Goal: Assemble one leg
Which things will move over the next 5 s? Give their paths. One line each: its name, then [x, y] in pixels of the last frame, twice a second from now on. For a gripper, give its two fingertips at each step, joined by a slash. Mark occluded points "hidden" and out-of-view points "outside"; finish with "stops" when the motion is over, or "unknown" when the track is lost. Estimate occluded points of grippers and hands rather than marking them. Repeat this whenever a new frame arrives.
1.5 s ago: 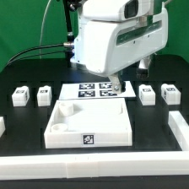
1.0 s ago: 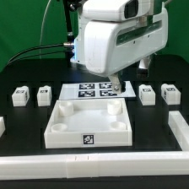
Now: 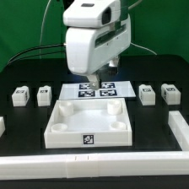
white square tabletop: [89, 123] [89, 123] [89, 123] [89, 123] [89, 123] [89, 123] [90, 122] [87, 120] [84, 119] [94, 122] [114, 129]
gripper: [97, 88]/[111, 76] [99, 88]/[112, 76] [92, 88]/[95, 76] [91, 89]/[93, 77] [93, 95]/[95, 81] [98, 106]/[100, 91] [100, 107]/[101, 94] [100, 101]/[100, 99] [100, 101]/[100, 99] [105, 104]/[105, 102] [123, 111]/[123, 109]

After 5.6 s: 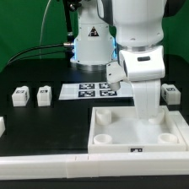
white square tabletop: [134, 132] [136, 134] stops
gripper: [142, 112]/[141, 110] [141, 112]/[141, 110] [143, 116]/[141, 109] [144, 120]/[141, 103] [142, 105]/[140, 90] [128, 95]/[131, 82] [117, 94]/[136, 84] [126, 90]/[153, 85] [159, 82]/[186, 79] [158, 82]/[184, 80] [159, 81]/[185, 79]

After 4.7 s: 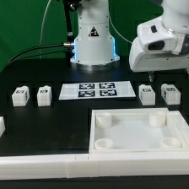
white table leg with markers: [171, 94] [171, 94] [171, 94] [171, 94] [171, 94] [172, 94] [170, 86] [164, 79] [156, 74] [151, 74] [158, 82]
gripper: [156, 81]/[183, 78] [159, 82]/[185, 80] [163, 90]/[187, 88] [161, 95]/[187, 93] [164, 96]/[184, 94] [168, 96]/[180, 95] [168, 92]/[180, 91] [161, 71]/[173, 70] [145, 68]/[159, 65] [142, 72]/[157, 69] [144, 77]/[159, 74]

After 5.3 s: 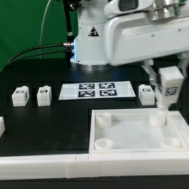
white square tabletop: [136, 135] [136, 135] [136, 135] [136, 135] [136, 135] [136, 135] [134, 135] [132, 135] stops
white table leg with markers: [169, 88] [177, 89] [174, 99] [174, 107] [174, 112] [174, 118] [173, 122] [168, 123] [166, 123] stops
gripper: [163, 84]/[179, 80] [169, 83]/[186, 80] [166, 91]/[183, 88] [164, 103]/[180, 99] [165, 105]/[182, 101] [165, 110]/[181, 106] [165, 115]/[181, 112] [159, 117]/[175, 114] [150, 119]/[184, 113] stops

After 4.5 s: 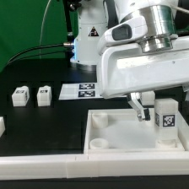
white square tabletop: [132, 135] [132, 135] [132, 135] [132, 135] [132, 135] [132, 135] [132, 135] [133, 136] [136, 136] stops
white table leg with markers: [166, 123] [166, 123] [166, 123] [166, 123] [166, 123] [166, 123] [165, 123] [166, 123] [169, 123] [172, 123] [173, 124]
gripper: [149, 119]/[185, 112] [149, 120]/[184, 113] [156, 116]/outside [152, 117]/outside [141, 119]/[178, 110] [146, 119]/[178, 111] [154, 117]/[171, 113] [156, 116]/[174, 113] [164, 114]/[181, 116] [171, 113]/[181, 118] [174, 113]/[181, 119]

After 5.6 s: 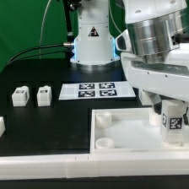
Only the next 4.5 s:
gripper: [161, 114]/[187, 123] [162, 116]/outside [158, 122]/outside [166, 120]/[187, 116] [163, 121]/[182, 118] [161, 120]/[179, 121] [166, 118]/[177, 123] [162, 116]/[181, 126] [154, 117]/outside [151, 124]/outside

